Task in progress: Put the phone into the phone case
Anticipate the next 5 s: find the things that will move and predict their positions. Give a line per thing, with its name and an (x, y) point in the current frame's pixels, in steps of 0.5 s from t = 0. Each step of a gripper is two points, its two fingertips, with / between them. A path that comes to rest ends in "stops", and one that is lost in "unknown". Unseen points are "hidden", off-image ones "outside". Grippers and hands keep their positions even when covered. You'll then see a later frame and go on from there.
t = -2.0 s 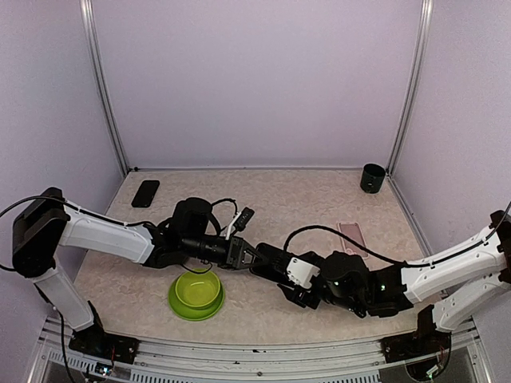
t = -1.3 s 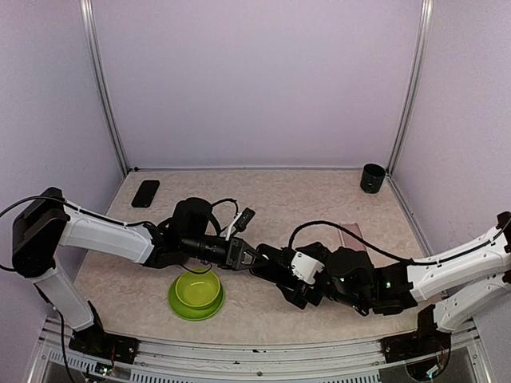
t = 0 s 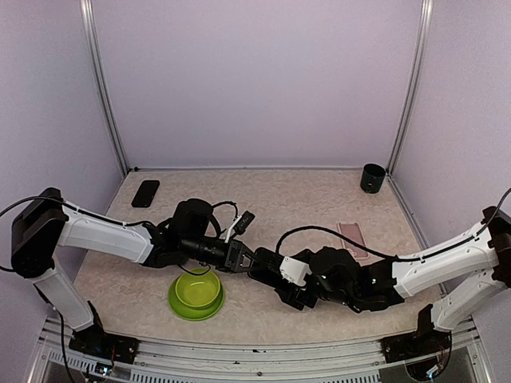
phone in black case: (273, 270) (273, 270) (274, 270) (272, 267) (257, 245) (236, 214) (198, 200) (181, 200) (173, 200) (173, 192) (176, 192)
robot's left gripper: (263, 266)/(265, 266) (263, 267)/(265, 266) (264, 267)/(265, 267) (263, 265)/(264, 264) (250, 244)/(252, 243) (222, 214)/(224, 212) (187, 201)/(188, 198) (172, 204)/(173, 201) (169, 203)/(170, 200) (171, 195)/(171, 192) (173, 198)/(173, 192)
robot's right gripper: (276, 291)/(290, 260) (273, 292)/(287, 260) (274, 289)/(286, 262) (271, 290)/(288, 256) (292, 255)/(318, 227) (305, 237)/(332, 221) (304, 240)/(332, 226) (303, 242)/(331, 228) stops

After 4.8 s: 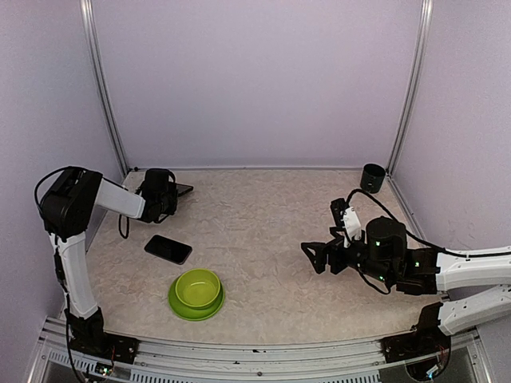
robot's left gripper: (172, 194)/(172, 191) (174, 205)/(176, 195) (177, 208)/(180, 193) (177, 207)/(180, 188) (177, 207)/(180, 187) (179, 202)/(183, 184) (179, 210)/(183, 186) (177, 202)/(182, 176) (172, 201)/(179, 174) (173, 211)/(187, 186) (156, 228)/(175, 205)
robot's right gripper: (303, 244)/(331, 230) (301, 245)/(329, 230) (300, 246)/(329, 231) (301, 245)/(329, 230) (302, 247)/(329, 232) (303, 246)/(330, 231) (301, 250)/(328, 235) (299, 248)/(327, 233) (289, 225)/(316, 218) (290, 198)/(304, 206) (296, 177)/(297, 193)

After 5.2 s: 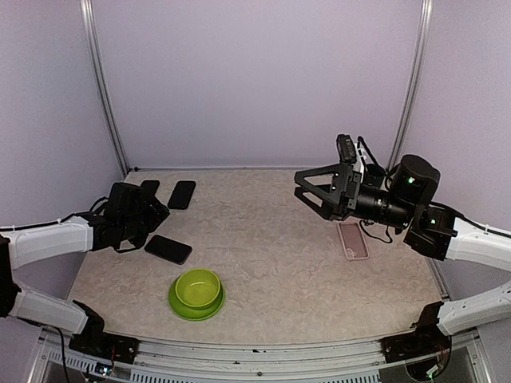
bare black phone: (168, 249) (168, 249) (168, 249) (168, 249) (168, 249) (168, 249) (175, 252) (196, 253) (217, 253) (238, 254) (249, 255)
robot's left gripper: (146, 232)/(166, 209) (134, 246)/(155, 225) (137, 250)/(158, 230) (137, 246)/(156, 225) (140, 240)/(159, 220) (147, 241)/(165, 221) (153, 246)/(171, 226) (173, 250)/(191, 231) (196, 251)/(216, 233) (215, 246)/(235, 228) (231, 244)/(251, 228)
robot's right gripper: (297, 176)/(296, 191) (294, 177)/(292, 191) (288, 180)/(286, 194) (288, 175)/(285, 189) (290, 184)/(295, 195) (297, 196)/(313, 206) (299, 205)/(319, 213) (291, 220)/(316, 226) (290, 226)/(315, 229) (281, 251)/(303, 234) (272, 261)/(289, 239)

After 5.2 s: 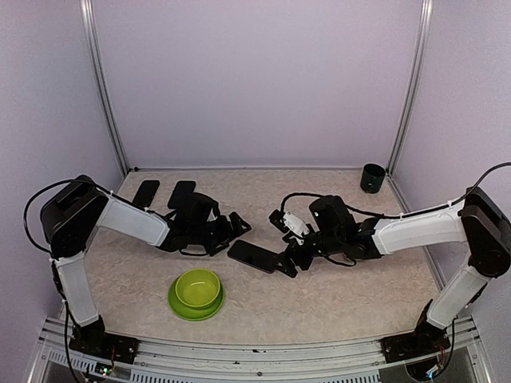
bare black phone: (254, 256) (254, 256) (254, 256) (254, 256) (254, 256) (257, 256) (264, 243) (268, 232) (262, 236) (261, 241) (261, 242)
robot's left gripper: (228, 243)/(250, 228) (209, 223)/(232, 209) (193, 213)/(218, 202) (186, 206)/(211, 196) (184, 206)/(210, 196) (185, 208)/(211, 198) (193, 217)/(219, 208) (215, 224)/(235, 215) (237, 226)/(253, 217) (248, 236)/(259, 228) (252, 237)/(258, 232)
robot's right gripper: (269, 264)/(285, 240) (266, 277)/(279, 252) (261, 273)/(274, 250) (259, 272)/(270, 249) (260, 269)/(268, 251) (262, 268)/(271, 250) (268, 258)/(279, 239) (275, 251)/(288, 231) (270, 257)/(283, 233) (270, 261)/(283, 237) (271, 264)/(282, 239)

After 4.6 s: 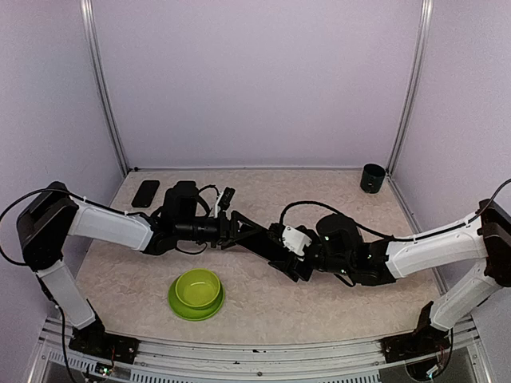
bare black phone: (261, 242) (261, 242) (260, 241) (259, 239) (258, 238) (255, 231) (255, 230) (255, 232) (256, 234) stops
robot's left gripper: (249, 237)/(260, 229) (253, 237)/(258, 233) (256, 236)/(257, 235) (256, 234)/(257, 233) (249, 231)/(251, 230) (246, 225)/(247, 224) (245, 222)/(246, 221) (246, 224)/(247, 223) (245, 227)/(246, 226) stops
robot's right gripper: (270, 262)/(282, 238) (270, 264)/(282, 239) (270, 263)/(282, 238) (270, 262)/(285, 234) (287, 229)/(315, 203) (321, 215)/(353, 212) (345, 231)/(373, 236) (352, 238)/(379, 242) (355, 241)/(376, 243) (360, 241)/(371, 242) (363, 242)/(366, 242)

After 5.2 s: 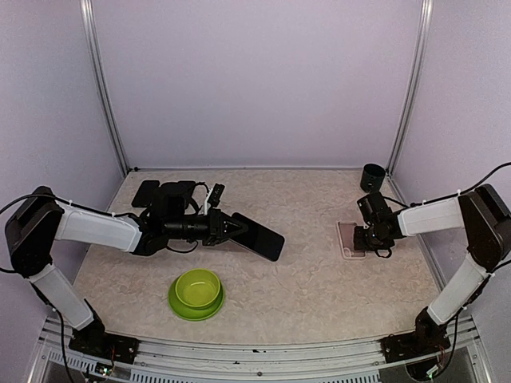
bare black phone: (256, 237) (254, 236) (249, 234) (240, 233) (239, 236) (243, 235) (255, 227) (263, 225) (268, 225) (273, 231) (276, 235)
pink phone case: (350, 240) (335, 239) (304, 239) (284, 248) (280, 246) stops
robot's left gripper: (246, 229)/(247, 229) (246, 229)/(247, 228) (238, 226)/(239, 225) (228, 224)/(229, 223) (227, 228)/(228, 227) (232, 229)/(233, 228) (247, 218)/(248, 217) (256, 217)/(257, 216) (262, 218)/(263, 217) (267, 223)/(269, 222) (270, 227)/(271, 226)
robot's right gripper: (363, 242)/(364, 242) (347, 235)/(348, 235) (318, 232)/(319, 232) (289, 235)/(290, 235) (287, 232)/(290, 229) (287, 232)/(306, 219) (300, 225)/(323, 219) (310, 225)/(334, 225) (305, 231)/(328, 235) (302, 231)/(323, 236) (299, 236)/(320, 240)

